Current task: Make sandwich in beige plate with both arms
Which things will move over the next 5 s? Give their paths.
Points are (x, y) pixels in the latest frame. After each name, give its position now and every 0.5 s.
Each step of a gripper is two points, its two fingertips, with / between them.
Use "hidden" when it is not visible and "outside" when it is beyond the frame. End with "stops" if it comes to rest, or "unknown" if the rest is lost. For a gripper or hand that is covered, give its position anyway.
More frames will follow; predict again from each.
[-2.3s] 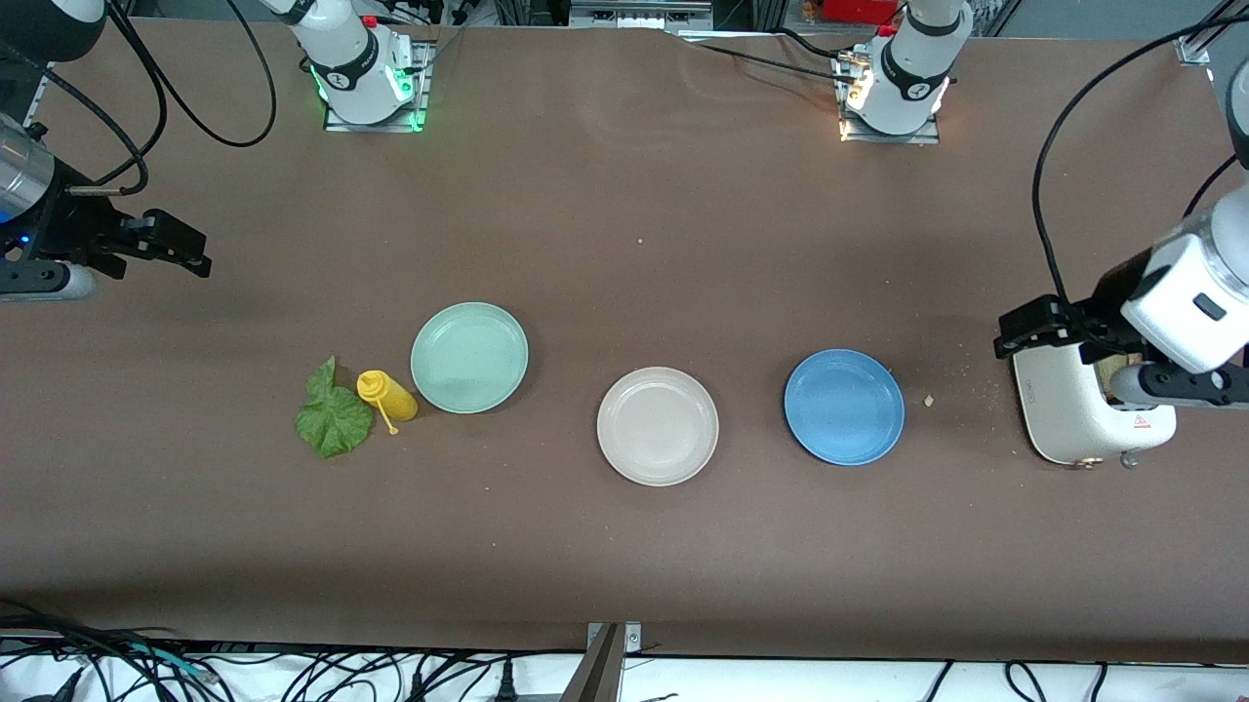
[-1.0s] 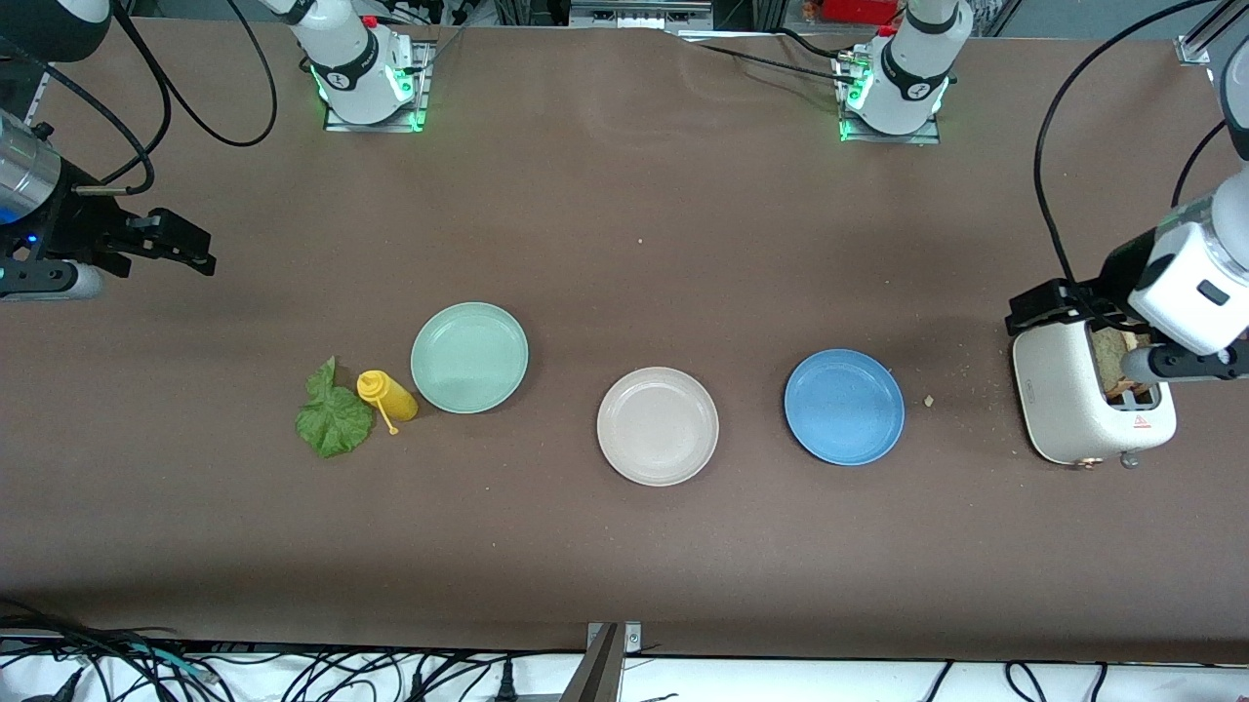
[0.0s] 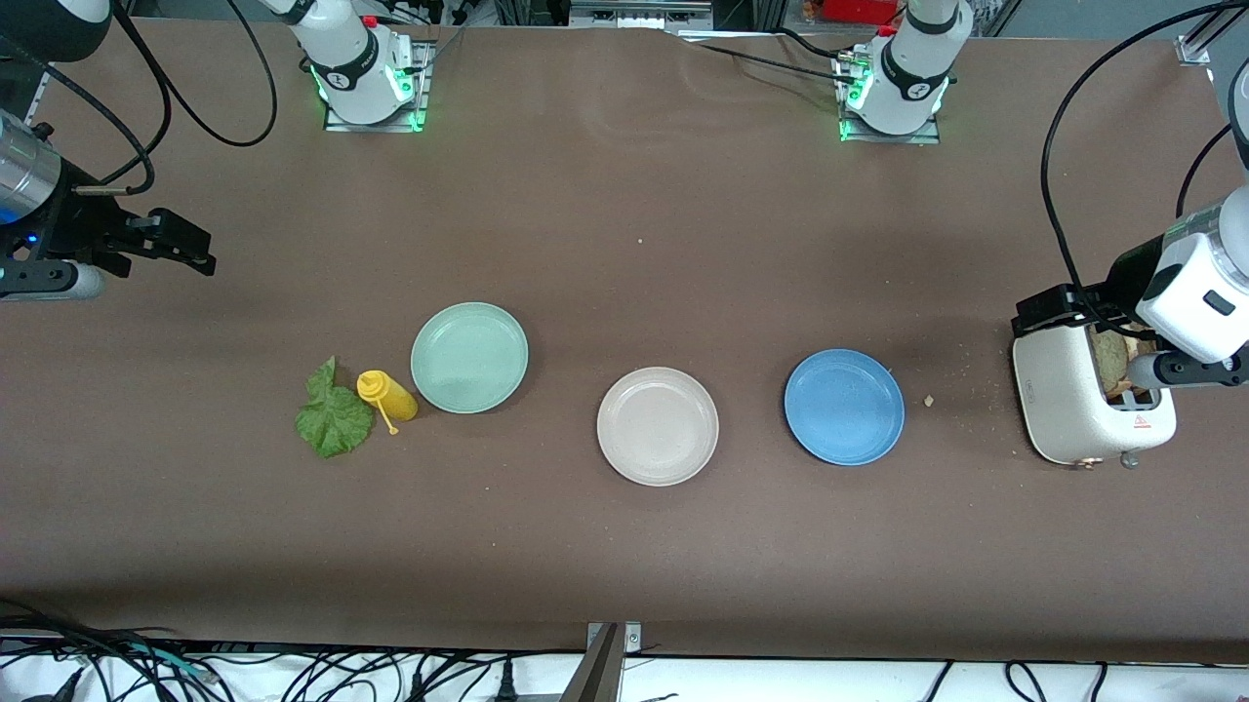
robot's left gripper: (1016, 324)/(1091, 320) (1012, 330)/(1085, 325) (1014, 331)/(1087, 326) (1014, 334)/(1086, 329) (1009, 338)/(1080, 332) (1009, 339)/(1079, 333) (1012, 339)/(1083, 333) (1012, 339)/(1083, 333) (1011, 341)/(1082, 335) (1013, 341)/(1083, 335) (1043, 344)/(1113, 334)

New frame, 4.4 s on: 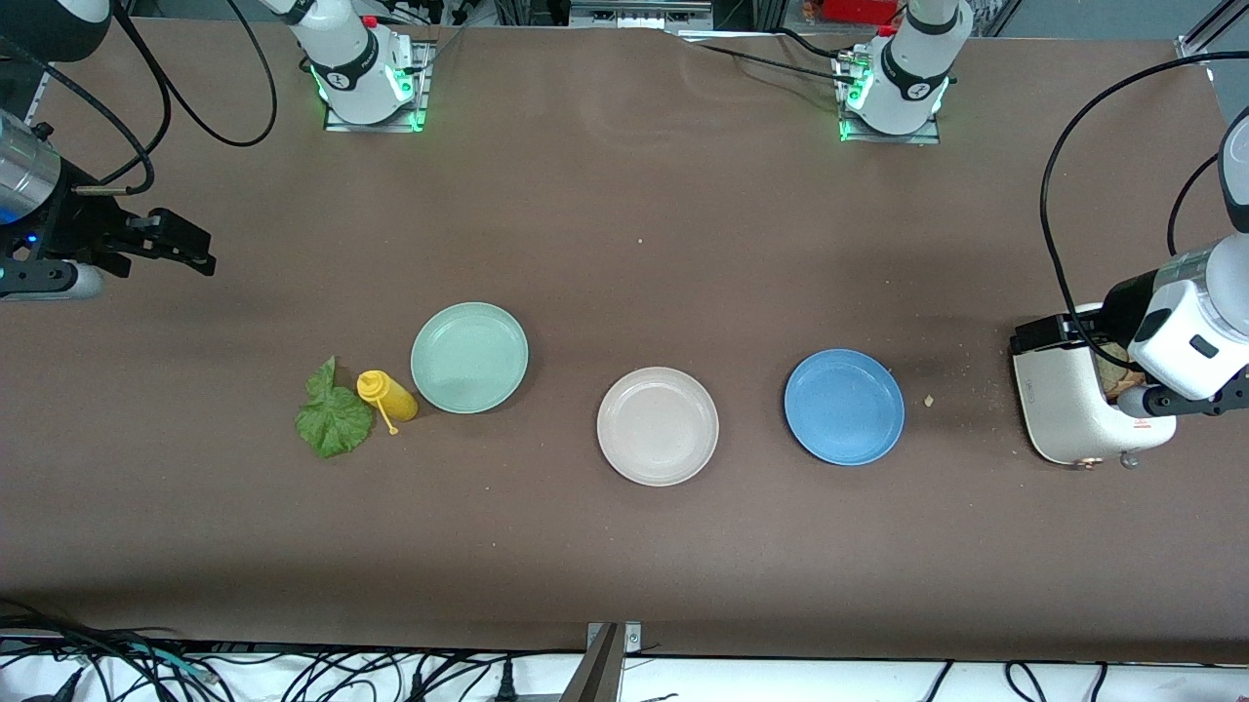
robot's left gripper: (1014, 341)/(1084, 335) (1022, 342)/(1092, 335) (1079, 346)/(1147, 333) (1119, 343)/(1195, 332) (1109, 346)/(1184, 337) (1101, 353)/(1169, 346) (1119, 337)/(1186, 333) stops

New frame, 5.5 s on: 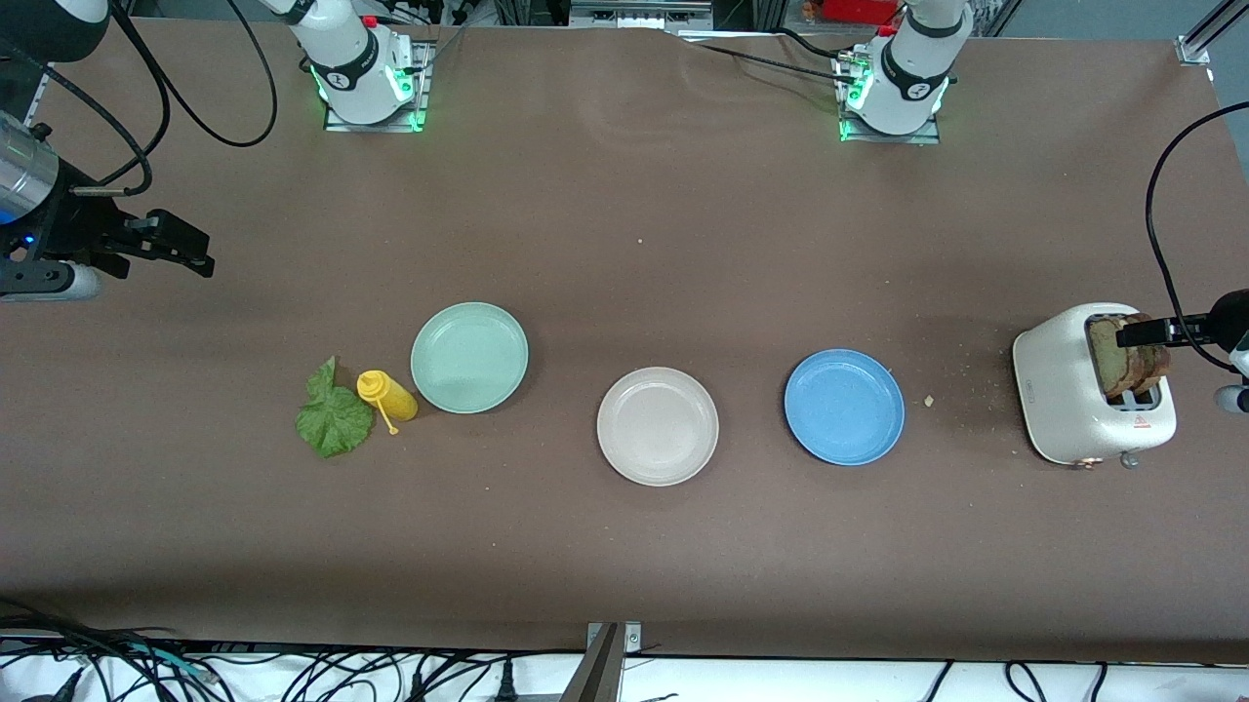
slice of brown bread: (1106, 361) (1106, 361) (1106, 361) (1108, 360) (1111, 359) (1120, 359) (1143, 350) (1108, 354) (1044, 359) (982, 364) (901, 382)
robot's left gripper: (1120, 335)/(1187, 331) (1125, 333)/(1190, 328) (1105, 343)/(1167, 338) (1078, 345)/(1136, 341) (1102, 342)/(1126, 340) (1141, 338)/(1149, 338) (1188, 312)/(1195, 312) (1129, 323)/(1135, 322) (1057, 328)/(1062, 327) (996, 332)/(1001, 330) (910, 355)/(914, 352)

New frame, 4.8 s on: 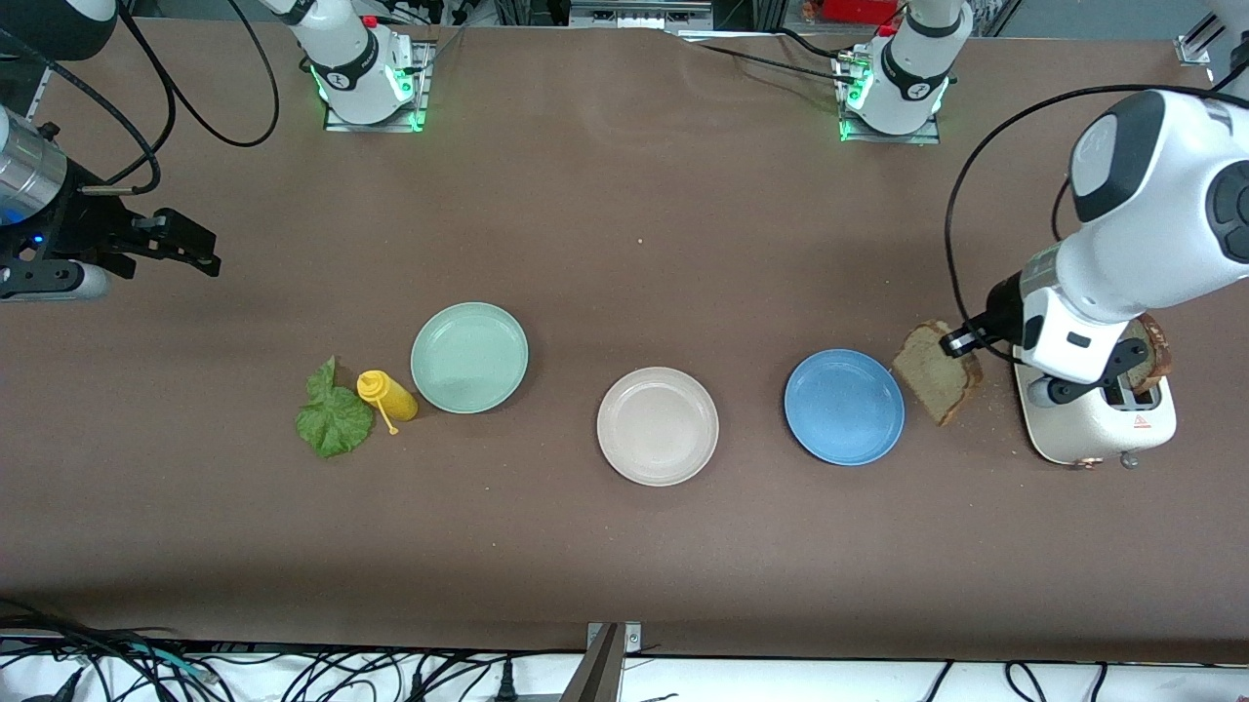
slice of brown bread: (937, 372) (825, 402) (738, 403) (670, 405) stops
robot's left gripper: (938, 345)/(943, 343) (827, 375)/(831, 372) (705, 380)/(709, 378) (675, 379)/(678, 377) (663, 386)/(667, 383) (658, 395)/(686, 379) (667, 380)/(710, 367) (744, 392)/(793, 377) (925, 392)/(981, 374) (1027, 371)/(1091, 358) (1030, 359)/(1094, 346)
robot's right gripper: (134, 270)/(212, 268) (135, 270)/(213, 268) (136, 270)/(214, 268) (136, 270)/(214, 268) (136, 270)/(214, 268) (135, 270)/(213, 268) (134, 277)/(211, 276) (164, 315)/(235, 315) (176, 323)/(247, 316) (218, 371)/(276, 338) (258, 422)/(287, 367)

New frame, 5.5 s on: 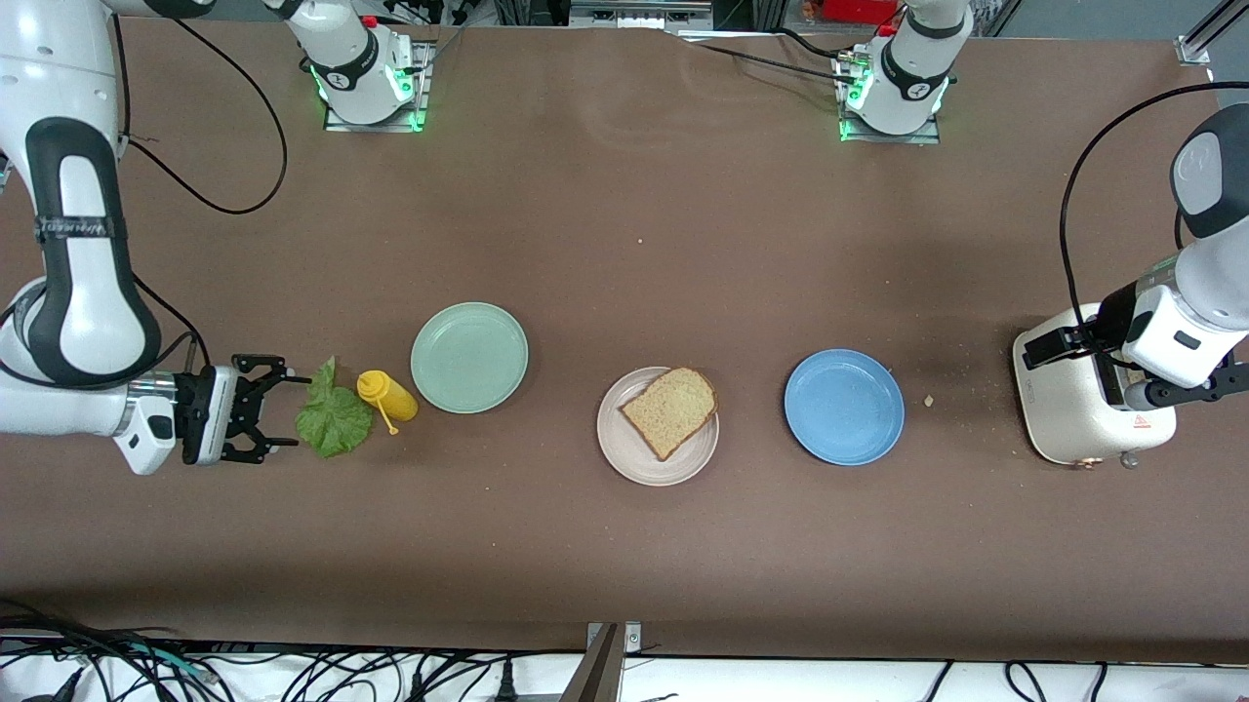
yellow mustard bottle: (388, 396) (388, 396) (388, 396) (388, 396) (406, 388) (414, 382) (412, 382) (405, 378) (400, 379) (399, 386) (403, 390)
robot's right gripper: (294, 438)/(306, 382) (345, 424)/(347, 369) (373, 413)/(373, 360) (382, 410)/(383, 360) (394, 398)/(394, 377) (398, 389)/(398, 388) (397, 389)/(397, 388) (391, 405)/(392, 374) (374, 411)/(376, 359) (416, 411)/(416, 359) (421, 403)/(422, 384)

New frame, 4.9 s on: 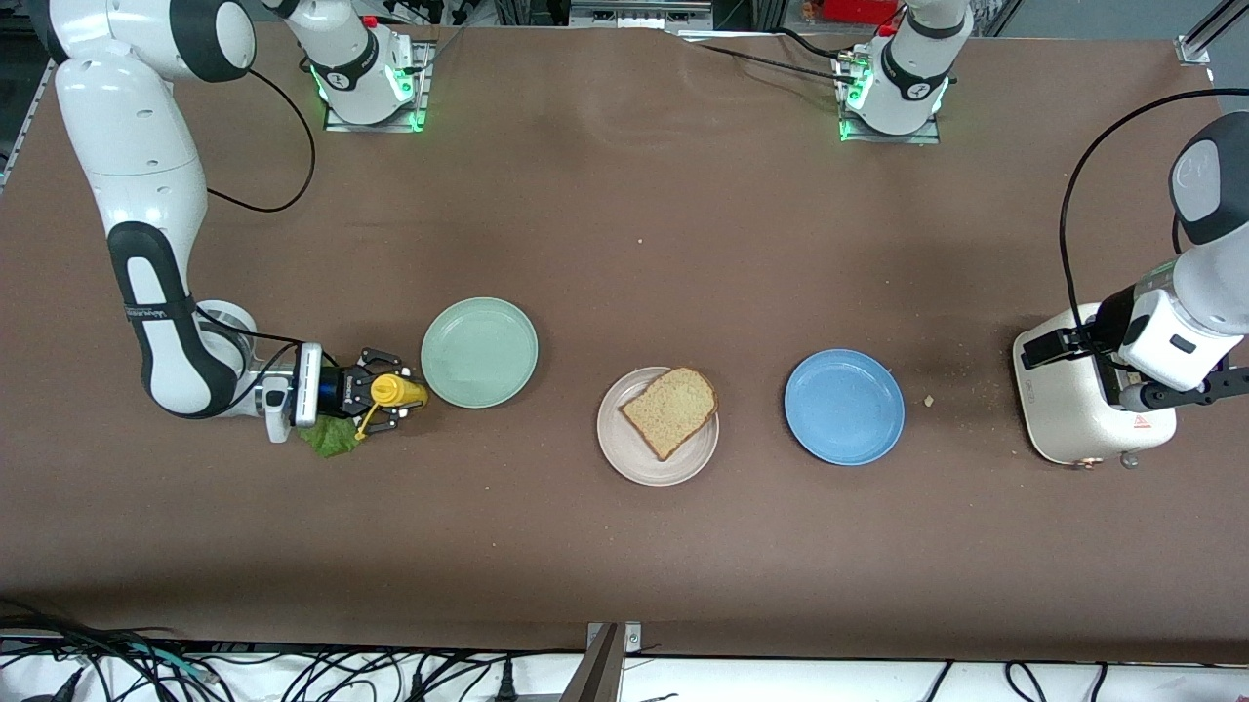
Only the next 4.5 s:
yellow mustard bottle: (398, 392) (430, 380) (469, 367) (535, 353) (564, 353) (558, 357) (506, 408) (454, 407) (403, 406) (390, 406)
robot's left gripper: (1026, 358)/(1090, 347) (1026, 359)/(1089, 347) (1026, 359)/(1089, 347) (1043, 357)/(1108, 348) (1056, 356)/(1121, 348) (1056, 356)/(1121, 348) (1057, 356)/(1122, 348) (1057, 356)/(1122, 348) (1063, 355)/(1127, 347) (1114, 354)/(1181, 342)
robot's right gripper: (425, 402)/(426, 379) (406, 387)/(407, 377) (476, 361)/(479, 353) (549, 357)/(554, 350) (565, 370)/(570, 363) (563, 375)/(567, 368) (486, 396)/(491, 387) (419, 401)/(421, 391) (398, 402)/(397, 392) (421, 407)/(419, 398)

